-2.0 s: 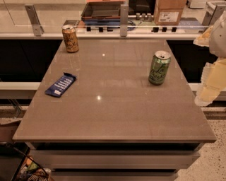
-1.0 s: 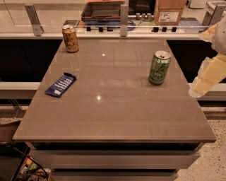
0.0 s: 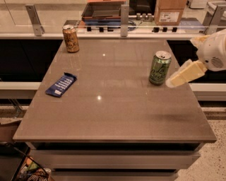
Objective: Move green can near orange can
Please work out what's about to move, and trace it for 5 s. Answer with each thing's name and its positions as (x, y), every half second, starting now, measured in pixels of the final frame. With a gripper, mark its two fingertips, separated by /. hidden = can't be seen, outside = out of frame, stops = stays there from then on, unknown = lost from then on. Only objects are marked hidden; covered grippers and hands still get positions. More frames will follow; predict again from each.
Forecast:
green soda can: (159, 68) (159, 68) (159, 68) (159, 68) (159, 68) (159, 68) (156, 69) (156, 69) (155, 69) (153, 67) (150, 60)
robot gripper: (168, 84)/(191, 40) (158, 86)/(183, 50) (152, 86)/(178, 55) (149, 84)/(176, 55) (147, 81)/(174, 54) (146, 78)/(170, 54) (147, 71)/(162, 59) (147, 71)/(161, 58) (146, 71)/(160, 58) (145, 69)/(159, 56) (141, 63)/(154, 50)

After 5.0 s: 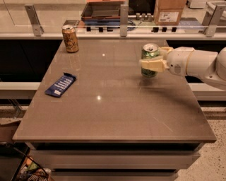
green soda can: (150, 60) (145, 52) (136, 43) (126, 38) (116, 38) (109, 37) (100, 37) (95, 39) (91, 40) (89, 40) (88, 42)
robot gripper: (141, 63)/(154, 50) (136, 54)/(149, 41) (126, 45)/(140, 33) (117, 40)/(129, 28) (107, 39)/(119, 29) (100, 38)/(112, 28) (92, 38)/(103, 29) (87, 39)/(98, 31) (83, 40)/(94, 31) (81, 41)/(91, 32) (80, 42)/(90, 33)

